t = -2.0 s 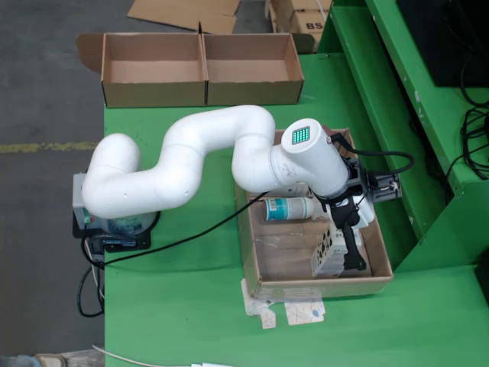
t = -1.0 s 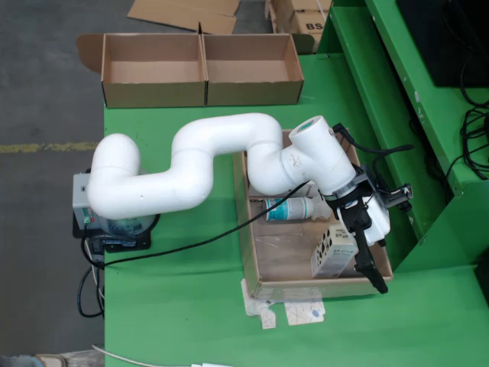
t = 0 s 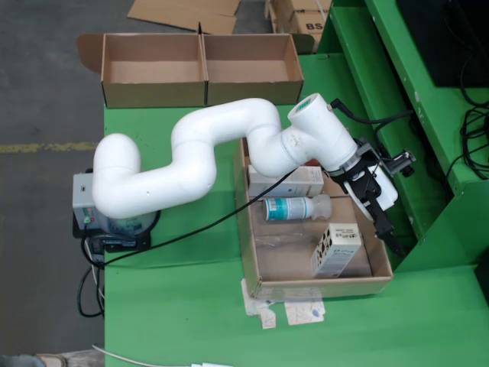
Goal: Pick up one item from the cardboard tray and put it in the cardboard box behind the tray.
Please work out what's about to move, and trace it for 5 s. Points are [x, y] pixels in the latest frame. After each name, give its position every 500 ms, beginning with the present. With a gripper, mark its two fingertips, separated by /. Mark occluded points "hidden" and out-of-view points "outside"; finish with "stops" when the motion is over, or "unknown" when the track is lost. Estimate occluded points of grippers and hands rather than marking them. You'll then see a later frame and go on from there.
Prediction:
black two-finger gripper: [400, 255]/[386, 207] [399, 253]/[385, 205] [388, 250]/[377, 202] [382, 243]/[371, 197] [377, 248]/[367, 200] [371, 258]/[364, 210] [359, 262]/[355, 213] [349, 257]/[346, 209] [347, 259]/[345, 210] [346, 259]/[344, 213] [345, 258]/[344, 216]

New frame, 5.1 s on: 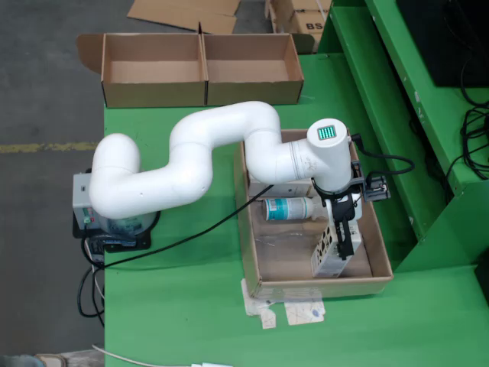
white carton with black spots: [335, 249] [335, 245] [335, 245] [335, 245] [335, 244] [330, 234] [322, 208] [327, 181] [352, 144] [362, 85] [351, 24]
black two-finger gripper: [345, 258]/[344, 217] [344, 251]/[343, 225] [344, 250]/[343, 227] [344, 250]/[343, 227] [344, 250]/[343, 227] [338, 241]/[337, 218] [329, 216]/[329, 194] [332, 188]/[331, 167] [355, 148]/[353, 128] [362, 89]/[361, 72] [349, 25]/[348, 12]

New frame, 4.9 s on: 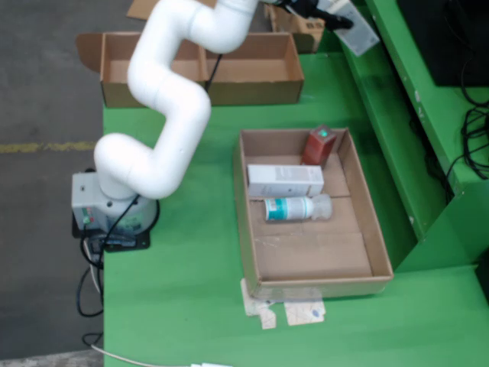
white carton with black spots: [351, 24] hidden hidden [243, 4] [243, 5] [249, 13] [258, 22] [265, 32] [263, 41] [262, 49] [259, 57]
black two-finger gripper: [349, 25]/[348, 12] outside outside outside outside [253, 10]/[247, 2] [263, 20]/[255, 11] [270, 30]/[262, 20] [270, 39]/[261, 28] [268, 47]/[260, 36] [267, 54]/[257, 41]

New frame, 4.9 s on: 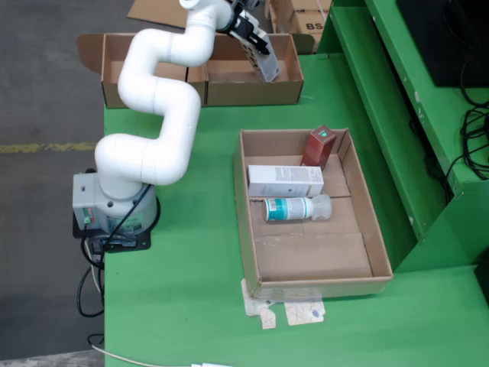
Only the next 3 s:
white carton with black spots: [261, 55] [252, 65] [244, 75] [241, 79] stops
black two-finger gripper: [267, 54]/[258, 42] [269, 55]/[254, 39] [272, 56]/[251, 36] stops

